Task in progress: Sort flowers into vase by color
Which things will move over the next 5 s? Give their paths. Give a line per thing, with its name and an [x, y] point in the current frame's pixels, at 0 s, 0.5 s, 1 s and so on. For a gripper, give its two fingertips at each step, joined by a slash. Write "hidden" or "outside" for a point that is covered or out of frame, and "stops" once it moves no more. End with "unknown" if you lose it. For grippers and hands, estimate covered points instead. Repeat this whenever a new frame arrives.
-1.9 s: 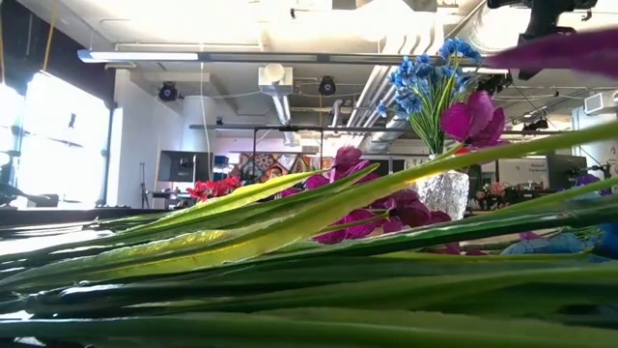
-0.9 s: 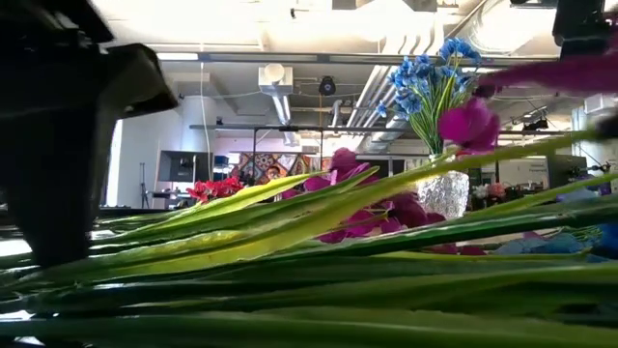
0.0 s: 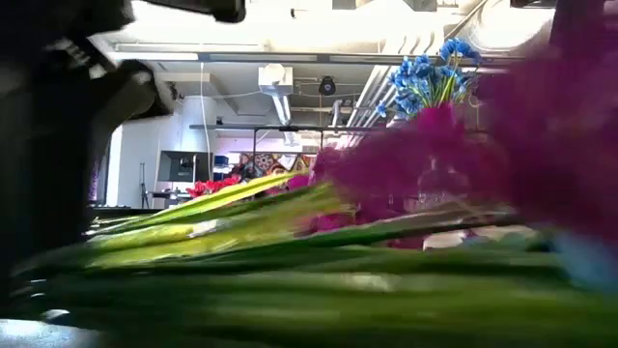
blue flower bunch: [377, 292] [371, 291] [367, 290] [374, 272] hidden hidden hidden hidden hidden hidden [523, 17]
magenta flower bunch: [338, 215] [341, 216] [343, 217] [338, 215] [328, 233] [323, 242] stops
robot's left gripper: [65, 257]/[7, 270] [91, 176]/[5, 149] [78, 300]/outside outside outside outside outside outside outside [341, 20]/[345, 9] [335, 33]/[338, 23]
robot's right gripper: [559, 55]/[567, 94] [561, 57]/[569, 95] [564, 56]/[571, 94] [570, 50]/[578, 92] [556, 30]/[563, 82] outside outside outside outside outside outside

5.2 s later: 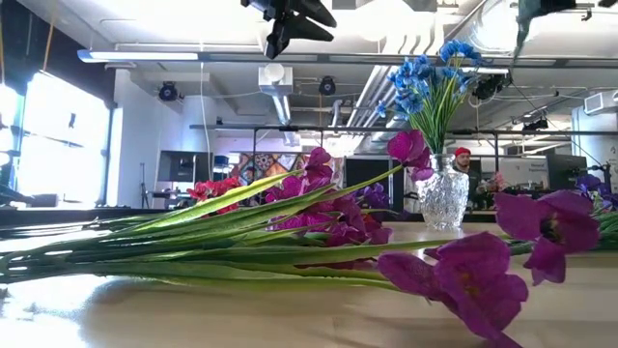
blue flower bunch: [523, 17] [502, 55] [471, 61] [448, 65] [446, 61] [438, 86] [441, 91] [446, 89] [449, 95] [452, 101] [453, 102]
blue flower bunch: [432, 104] [432, 104] [429, 105] [417, 107] [414, 108] [418, 107] [419, 107] stops
robot's left gripper: [332, 37]/[336, 28] [331, 41]/[335, 31] [332, 39]/[335, 29] [332, 38]/[335, 28] [329, 42]/[333, 32] [329, 43]/[333, 33] [329, 42]/[333, 33] [330, 41]/[333, 32] [330, 42]/[333, 33] [314, 82]/[318, 76] [279, 139]/[282, 133]
robot's right gripper: [518, 27]/[518, 27] [502, 79]/[502, 79] [468, 69]/[468, 69] [443, 82]/[443, 82] [445, 67]/[445, 67] [438, 103]/[438, 103] [432, 105]/[442, 108] [439, 69]/[457, 76] [456, 44]/[472, 55] outside/[445, 3] outside

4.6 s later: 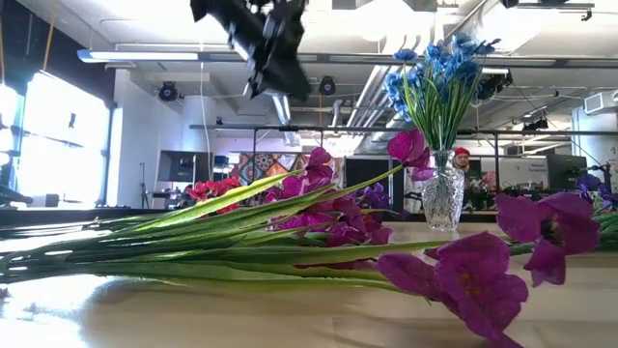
robot's left gripper: [306, 99]/[310, 93] [273, 147]/[277, 141] [237, 176]/[243, 173] [153, 171]/[157, 168] [141, 219]/[149, 218] [139, 226]/[140, 226] [167, 142]/[167, 142] outside outside outside outside
robot's right gripper: outside/[443, 1] outside outside outside outside/[418, 3] outside/[415, 11] [404, 7]/[426, 39] outside/[425, 29] outside/[446, 0] outside outside

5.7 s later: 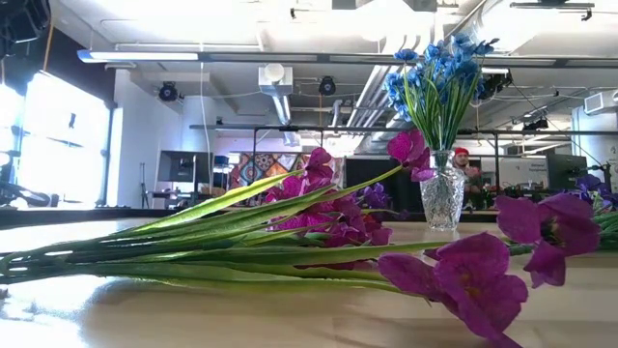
red flower bunch: hidden hidden [68, 10] [59, 15] [49, 26] [43, 35] stops
robot's left gripper: outside outside outside outside outside outside outside [258, 63]/[265, 53] [264, 144]/[271, 140] [257, 197]/[263, 197] [256, 215]/[262, 215]

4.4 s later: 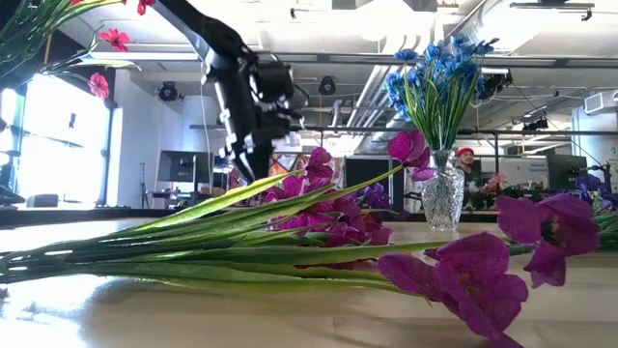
red and orange flower bunch: hidden hidden hidden hidden [313, 102] [311, 17] hidden hidden [245, 2] [244, 4] [260, 12]
robot's left gripper: [259, 189]/[266, 188] [256, 213]/[262, 212] [259, 222]/[261, 222] [265, 197]/[265, 197] [273, 108]/[273, 108] [282, 23]/[282, 23] outside outside outside outside outside
robot's right gripper: outside outside outside outside outside/[445, 2] outside outside outside outside outside outside

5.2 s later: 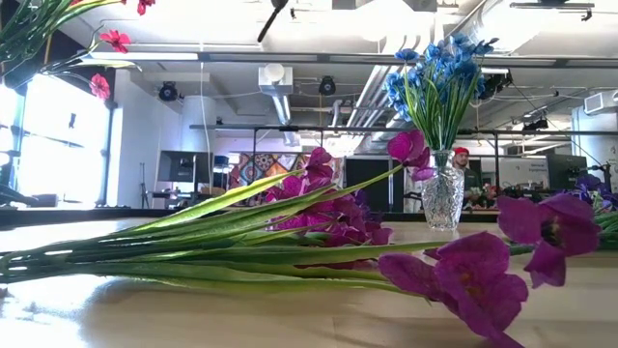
red flower bunch: [43, 35] [43, 35] [43, 35] [43, 35] [43, 35] [45, 36] [43, 36] [60, 32] [58, 36] [52, 36] [46, 36]
red and orange flower bunch: [271, 17] [276, 19] [279, 18] [222, 9] [146, 24] [136, 27] hidden [29, 17] [29, 24] [32, 24] [34, 27]

